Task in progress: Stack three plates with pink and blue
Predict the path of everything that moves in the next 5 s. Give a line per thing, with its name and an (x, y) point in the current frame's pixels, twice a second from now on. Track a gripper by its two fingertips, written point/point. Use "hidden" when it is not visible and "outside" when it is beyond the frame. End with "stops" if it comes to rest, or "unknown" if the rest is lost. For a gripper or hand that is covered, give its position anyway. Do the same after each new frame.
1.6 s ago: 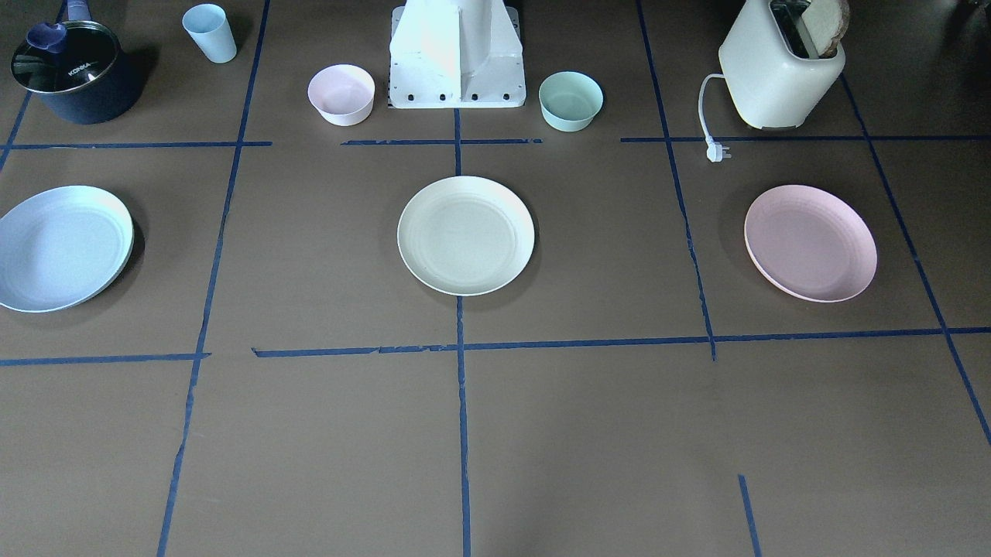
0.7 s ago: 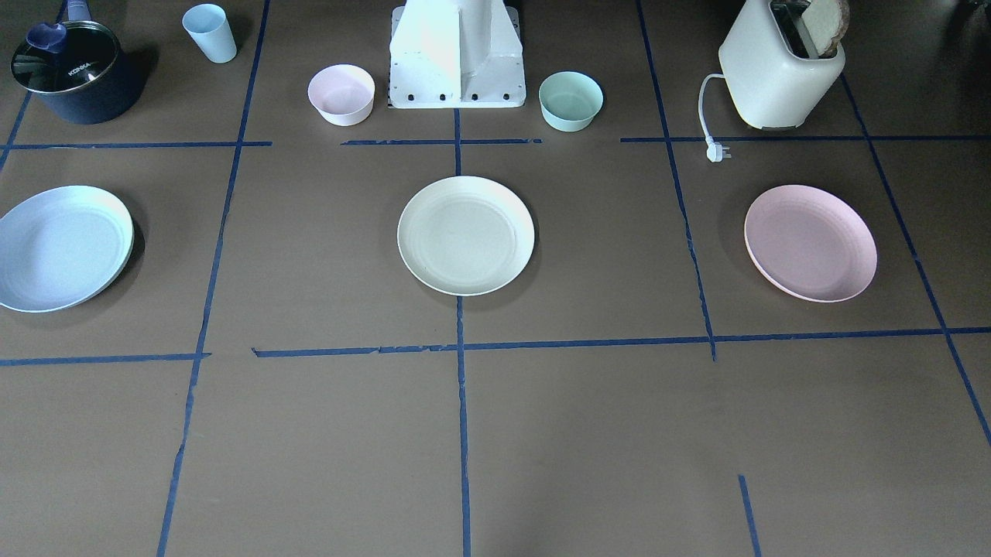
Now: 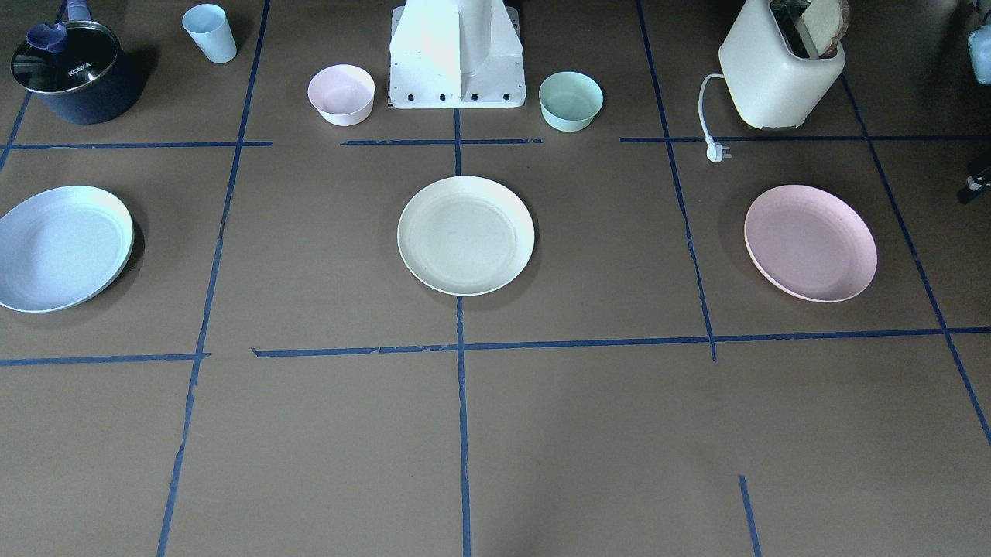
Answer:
pink plate: (810, 243) (811, 242) (812, 241) (813, 240) (767, 242) (673, 255) (579, 258) (508, 234) (463, 220) (464, 225) (464, 230)
robot's left gripper: outside/(959, 203) (922, 235)/(876, 231) (889, 240)/(845, 238) (866, 243)/(853, 243) (827, 239)/(823, 239) (761, 258)/(759, 258) (627, 259)/(625, 259) (543, 227)/(541, 227) (522, 217)/(520, 217) (532, 220)/(512, 218) (609, 245)/(561, 240)

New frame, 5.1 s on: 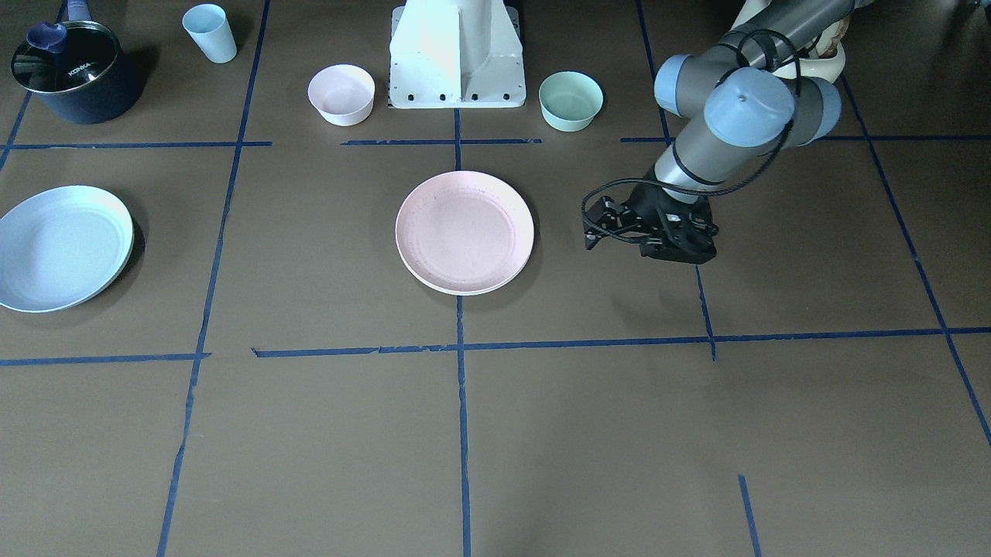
light blue plate: (60, 248) (60, 248) (60, 248) (60, 248) (60, 248) (60, 248) (64, 248) (71, 246) (150, 252) (236, 258) (331, 245)
robot's left gripper: (634, 253)/(584, 247) (811, 269)/(758, 255) outside/(961, 206) outside outside stops
robot's right gripper: outside outside outside outside outside (0, 246)/outside (9, 254)/outside (0, 253)/outside (36, 246)/(33, 246) (155, 261)/(153, 261) (318, 244)/(315, 244)

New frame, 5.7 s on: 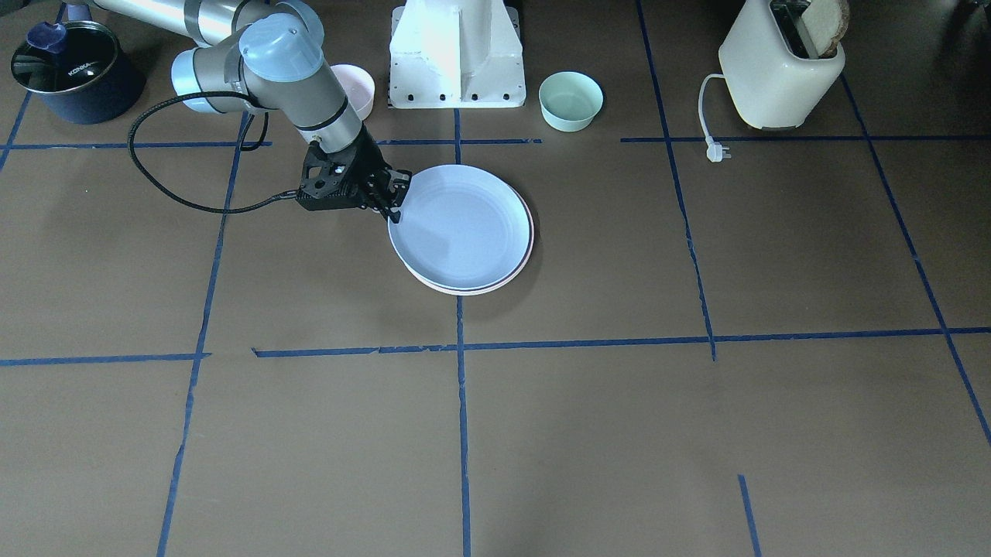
robot's right gripper: (392, 222)/(389, 222) (398, 221)/(387, 222) (367, 240)/(314, 240) (165, 282)/(92, 291) outside outside outside stops

